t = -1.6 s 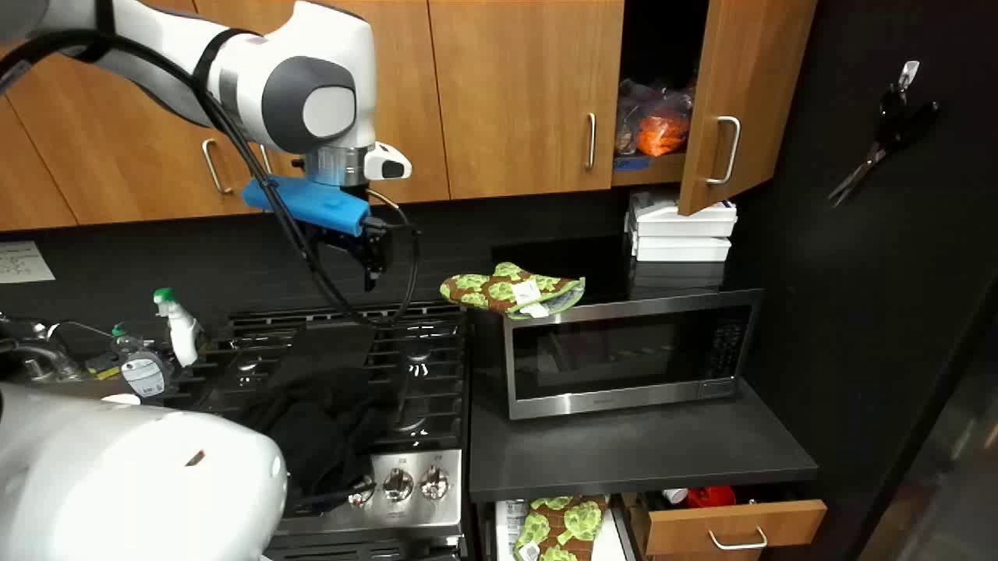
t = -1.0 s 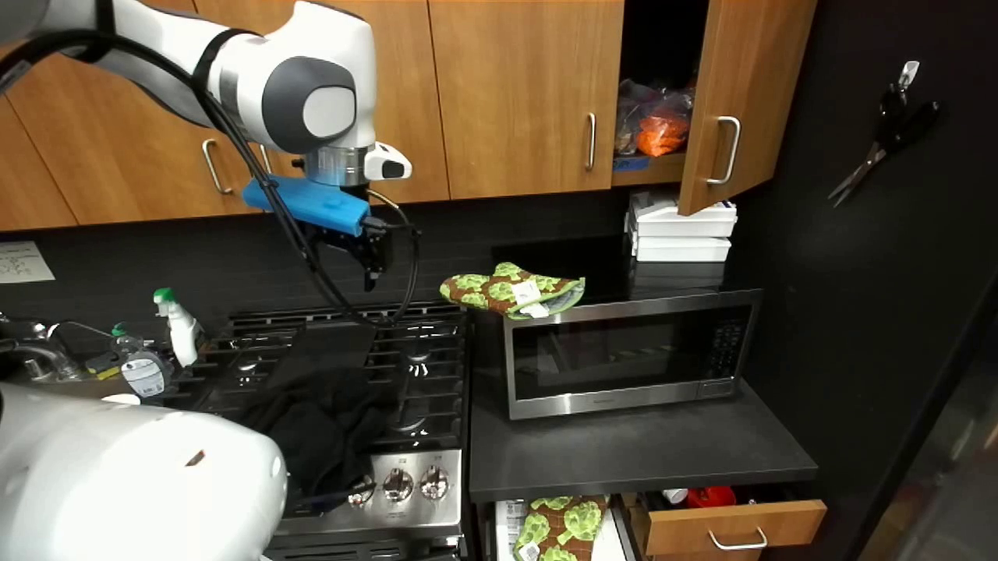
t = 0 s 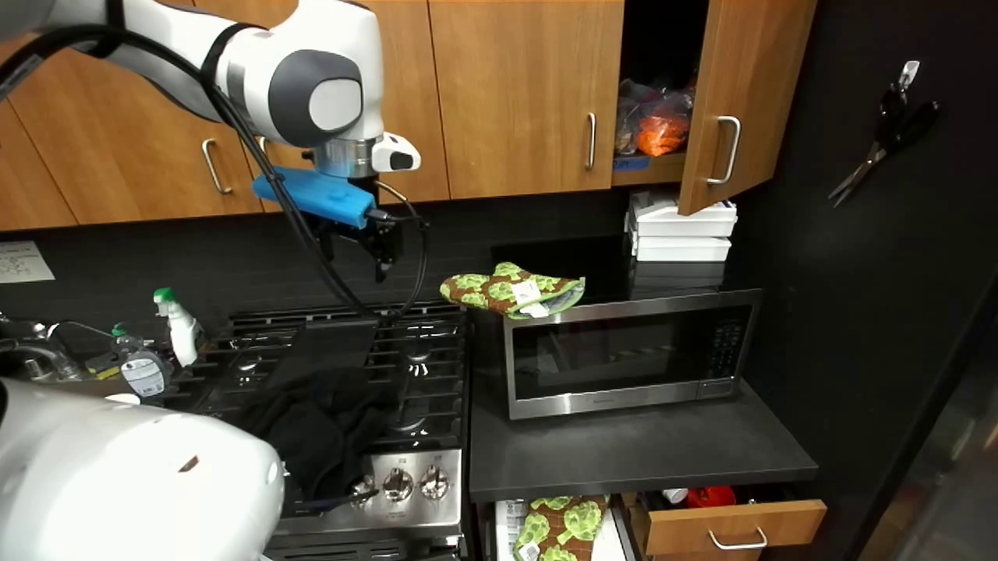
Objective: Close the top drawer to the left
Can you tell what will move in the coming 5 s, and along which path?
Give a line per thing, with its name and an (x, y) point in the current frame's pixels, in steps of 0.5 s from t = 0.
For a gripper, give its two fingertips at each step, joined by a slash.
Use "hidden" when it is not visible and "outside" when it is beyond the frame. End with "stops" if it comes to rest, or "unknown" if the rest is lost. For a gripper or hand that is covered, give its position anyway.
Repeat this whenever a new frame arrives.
gripper: (382, 279)/(333, 262) (435, 297)/(396, 274) (488, 378)/(458, 342) (498, 389)/(469, 352) (497, 379)/(468, 343) (529, 382)/(512, 342) (560, 451)/(554, 406) (573, 517)/(576, 467) outside/(580, 515) outside outside

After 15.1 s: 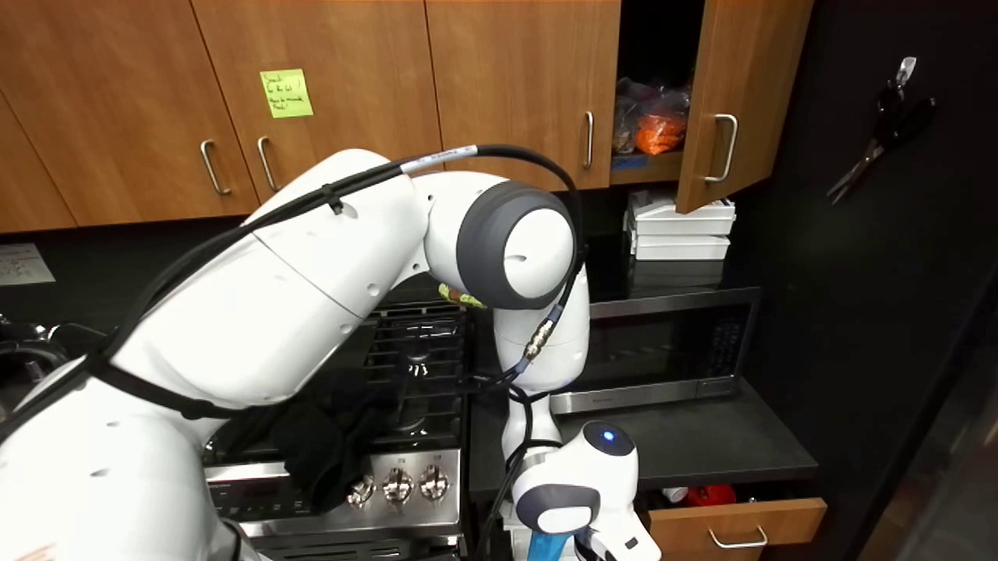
gripper: outside outside (590, 557)/(590, 526) outside/(588, 533) outside/(588, 528) outside/(607, 546) outside outside outside (595, 555)/(595, 554) (585, 497)/(585, 497)

